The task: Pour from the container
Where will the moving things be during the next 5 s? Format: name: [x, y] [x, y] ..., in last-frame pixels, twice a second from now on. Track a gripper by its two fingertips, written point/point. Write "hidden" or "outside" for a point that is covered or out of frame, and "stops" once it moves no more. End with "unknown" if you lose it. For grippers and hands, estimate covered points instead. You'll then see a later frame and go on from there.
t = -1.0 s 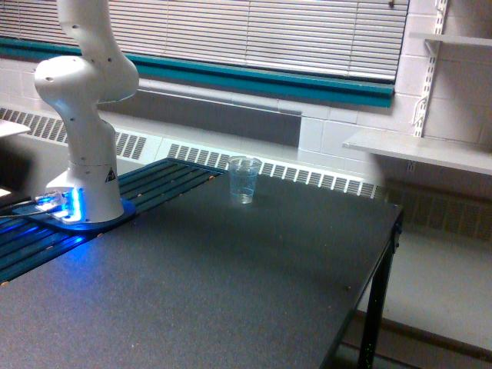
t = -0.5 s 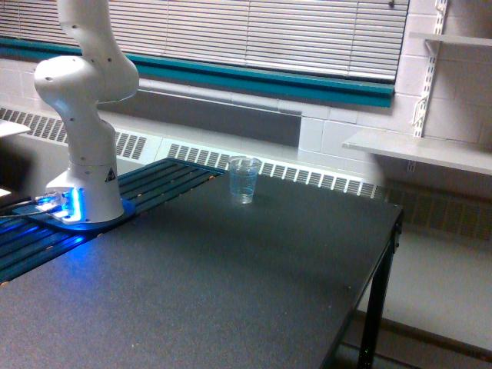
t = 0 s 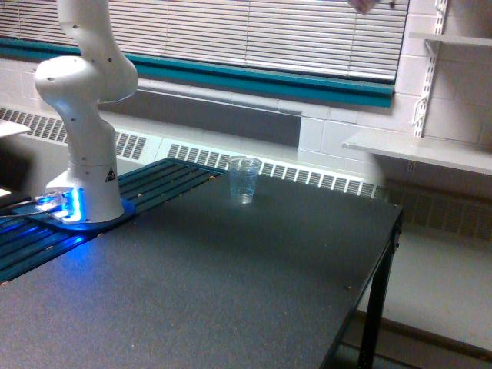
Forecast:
clear plastic cup: [366, 1] [388, 14] [368, 26] [341, 45] [317, 71] [291, 88] [266, 104] [251, 113] [237, 121] [232, 128] [231, 134]
small colorful beads: [362, 3] [376, 29] [356, 42] [331, 60] [306, 85] [281, 99] [258, 115] [242, 123] [229, 131] [223, 137] [222, 142]
gripper: outside [390, 16]/[390, 17] [366, 33]/[365, 34] [338, 56]/[337, 57] [313, 80]/[312, 81] [290, 95]/[289, 96] [265, 110]/[264, 110] [249, 119]/[248, 119] [235, 129]/[234, 128] [228, 134]/[227, 134] [224, 144]/[223, 144]

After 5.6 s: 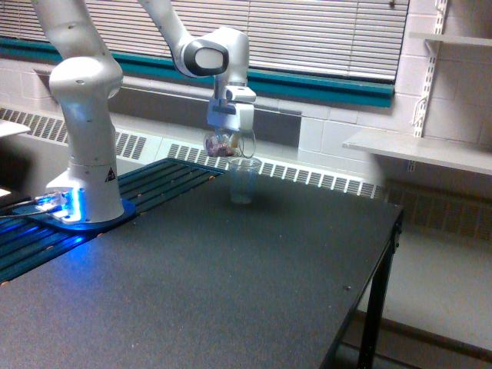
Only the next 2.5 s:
small colorful beads: [221, 149] [222, 150] [222, 150] [226, 156] [237, 171] [248, 186]

